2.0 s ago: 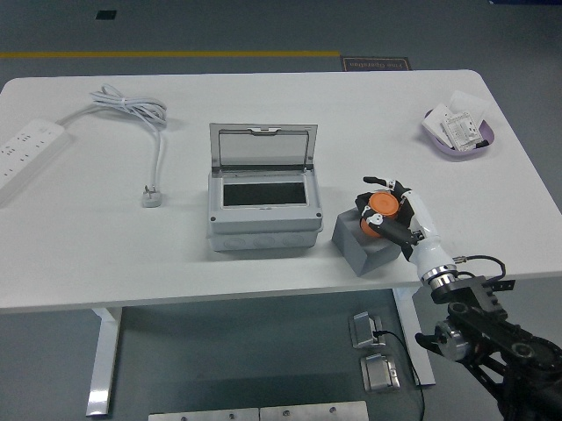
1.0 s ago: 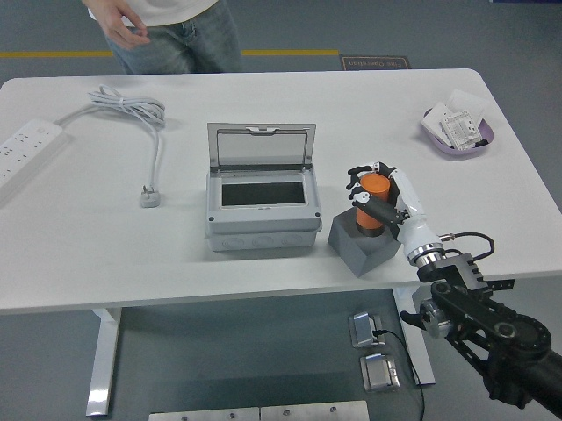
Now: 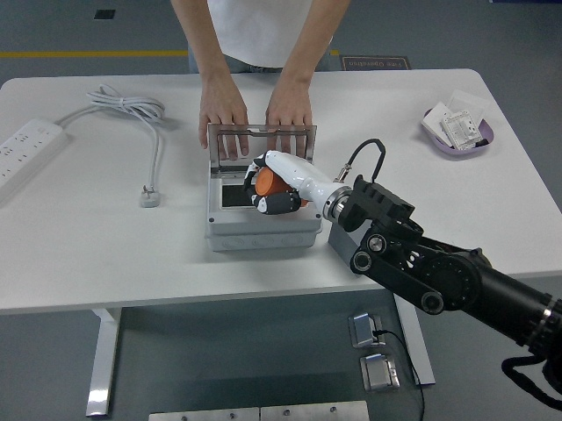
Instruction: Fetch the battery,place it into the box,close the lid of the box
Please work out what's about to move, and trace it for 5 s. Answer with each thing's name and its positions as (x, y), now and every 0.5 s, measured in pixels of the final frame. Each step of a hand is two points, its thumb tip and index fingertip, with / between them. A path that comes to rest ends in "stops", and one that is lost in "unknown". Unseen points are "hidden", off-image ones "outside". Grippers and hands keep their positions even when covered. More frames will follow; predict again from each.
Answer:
orange cylindrical battery: (281, 186) (281, 176) (279, 166) (278, 168) (282, 173) (282, 178) (259, 197) (252, 198) stops
five-fingered robot hand: (253, 197)/(246, 182) (257, 189)/(249, 176) (256, 179)/(246, 165) (253, 181)/(239, 159) (253, 176)/(242, 161) (252, 182)/(242, 166) (251, 195)/(243, 164) (251, 178)/(246, 144) (254, 133)/(252, 98) (261, 139)/(262, 108) (264, 164)/(263, 133)

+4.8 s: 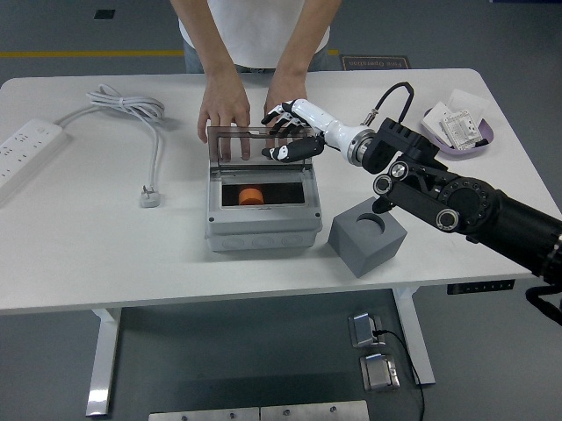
tinted transparent box lid: (262, 148) (263, 164) (261, 182) (260, 192) stops
five-fingered robot hand: (263, 153)/(263, 122) (265, 181)/(263, 149) (281, 189)/(272, 158) (313, 180)/(307, 147) (373, 162)/(381, 132) (455, 146)/(466, 127) (544, 107)/(547, 95) (549, 69)/(535, 55) (513, 103)/(502, 92) (503, 68)/(493, 58) (521, 68)/(509, 56)
human hand on the left: (248, 132)/(246, 159) (247, 129)/(246, 156) (234, 105)/(228, 120) (145, 57)/(133, 67) (22, 7)/(7, 19) outside outside outside outside outside outside
human hand on the right: (266, 130)/(270, 158) (266, 127)/(269, 154) (264, 124)/(267, 149) (263, 123)/(266, 146) outside outside outside outside outside outside outside

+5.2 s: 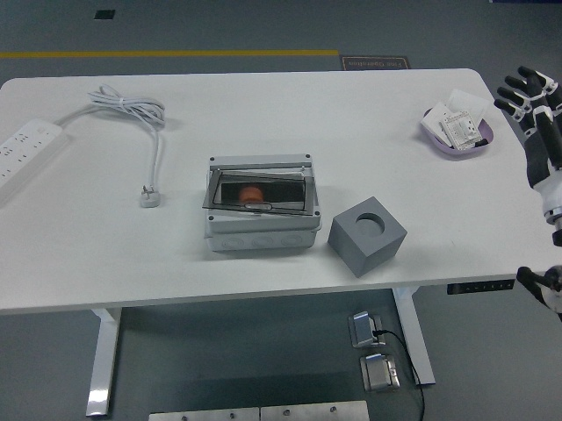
five-fingered robot hand: (532, 82)/(520, 69) (480, 78)/(472, 71) (495, 100)/(485, 91) (503, 111)/(492, 102) (507, 116)/(497, 106) (510, 115)/(501, 104) (514, 115)/(507, 104) (522, 113)/(514, 103) (528, 111)/(519, 101) (522, 116)/(515, 107) (522, 117)/(514, 108)

